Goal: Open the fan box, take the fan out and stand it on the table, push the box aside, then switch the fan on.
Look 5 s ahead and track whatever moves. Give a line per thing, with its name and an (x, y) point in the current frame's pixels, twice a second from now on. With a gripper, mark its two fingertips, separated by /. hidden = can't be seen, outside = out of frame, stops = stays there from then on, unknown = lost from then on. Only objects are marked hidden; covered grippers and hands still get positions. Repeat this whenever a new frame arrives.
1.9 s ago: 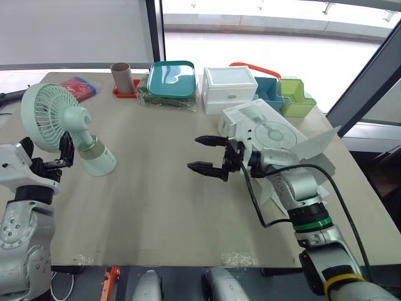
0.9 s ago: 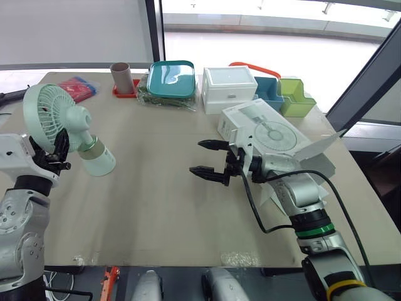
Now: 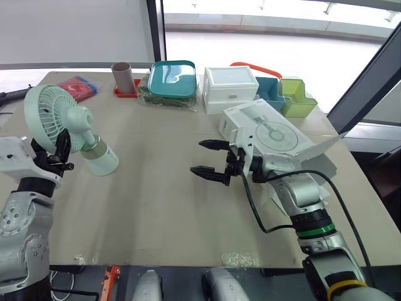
mint green desk fan: (70, 127) (103, 116) (134, 116) (149, 119) (150, 121) (150, 120) (150, 120) (150, 121) (149, 121) (151, 122) (160, 124)
left gripper: (42, 131)/(66, 129) (77, 120)/(101, 119) (111, 118)/(133, 118) (126, 120)/(148, 121) (128, 121)/(150, 123) (128, 120)/(150, 122) (128, 120)/(149, 122) (126, 121)/(150, 123) (120, 122)/(149, 128) (92, 128)/(122, 136) (83, 136)/(110, 146)
right gripper: (199, 143)/(190, 169) (195, 134)/(185, 161) (180, 127)/(168, 152) (172, 124)/(159, 148) (169, 124)/(156, 145) (167, 126)/(156, 141) (167, 127)/(158, 136) (166, 128)/(159, 134) (165, 129)/(158, 136) (168, 130)/(161, 137) (176, 132)/(169, 139)

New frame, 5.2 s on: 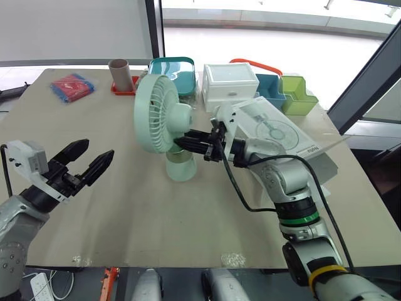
mint green desk fan: (164, 124) (171, 143) (178, 162) (171, 166) (164, 170) stops
left gripper: (88, 139)/(114, 150) (99, 149)/(120, 163) (109, 159)/(127, 176) (134, 173)/(144, 183) (159, 187)/(162, 191) (164, 189)/(166, 193) (168, 191)/(170, 194) (171, 191)/(172, 194) stops
right gripper: (180, 132)/(174, 140) (186, 150)/(180, 160) (193, 168)/(187, 179) (187, 172)/(181, 183) (181, 175)/(175, 186) stops

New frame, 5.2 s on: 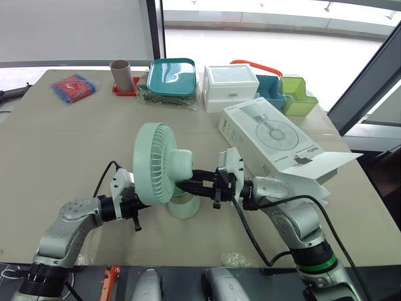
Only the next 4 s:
mint green desk fan: (163, 169) (163, 169) (163, 169) (168, 160) (173, 147) (175, 144) stops
left gripper: (173, 191)/(174, 194) (166, 190)/(168, 193) (160, 189)/(161, 192) (148, 179)/(148, 182) (140, 167)/(141, 169) (137, 163)/(138, 165) (137, 163)/(138, 166) (133, 159)/(138, 167) (115, 161)/(128, 184)
right gripper: (180, 173)/(175, 184) (180, 173)/(175, 184) (179, 174)/(174, 184) (183, 166)/(178, 176) (186, 153)/(181, 161) (189, 143)/(181, 160) (194, 149)/(185, 173) (211, 153)/(204, 182) (231, 150)/(220, 181)

